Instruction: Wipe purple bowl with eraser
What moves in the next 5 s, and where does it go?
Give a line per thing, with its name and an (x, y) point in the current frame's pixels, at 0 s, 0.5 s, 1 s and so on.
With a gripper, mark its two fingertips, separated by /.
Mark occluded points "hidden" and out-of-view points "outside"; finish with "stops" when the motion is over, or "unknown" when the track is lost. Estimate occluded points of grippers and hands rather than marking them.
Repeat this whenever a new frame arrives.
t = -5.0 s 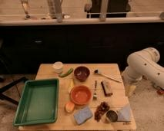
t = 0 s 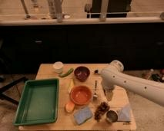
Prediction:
robot's right gripper: (108, 100)/(101, 84) (106, 99)/(99, 84) (102, 99)/(95, 84) (100, 99)/(94, 84) (102, 99)/(98, 84) (107, 98)/(108, 83) (108, 96)/(114, 83) (107, 95)/(114, 84) (104, 94)/(113, 84) (103, 94)/(111, 86) (105, 92)/(108, 89)

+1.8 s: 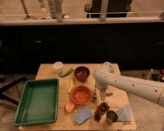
black and tan eraser: (107, 88) (107, 88) (107, 88) (107, 88) (107, 88) (106, 88) (106, 88) (105, 87) (103, 85) (102, 82) (100, 80)
robot's right gripper: (100, 99)/(94, 84) (106, 99)/(105, 83) (107, 97)/(112, 83) (108, 96)/(115, 84) (105, 95)/(113, 84) (103, 94)/(112, 85) (104, 93)/(109, 88) (107, 91)/(107, 91) (106, 92)/(106, 92) (107, 93)/(107, 92) (109, 91)/(109, 90)

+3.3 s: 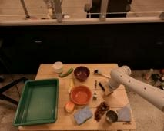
black and tan eraser: (106, 88) (104, 86) (102, 83) (101, 81) (99, 78) (97, 76) (95, 74) (94, 71) (92, 69) (90, 67) (88, 65)
robot's right gripper: (105, 92)/(108, 90) (106, 92)/(106, 91) (107, 93)/(107, 92) (108, 92)/(108, 91) (109, 88)/(109, 87) (108, 83)/(108, 82) (106, 79)/(106, 78) (104, 75)/(104, 74) (100, 71)/(100, 70) (96, 68)/(96, 67) (92, 67)/(92, 66)

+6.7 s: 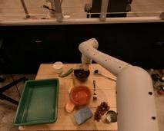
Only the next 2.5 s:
black and tan eraser: (81, 67) (81, 68) (81, 70) (82, 71) (86, 70) (83, 68)
robot's right gripper: (84, 68)/(84, 67) (84, 69)/(84, 68) (85, 71)/(85, 70) (85, 72)/(85, 72) (90, 72)/(90, 71) (88, 68)/(88, 67)

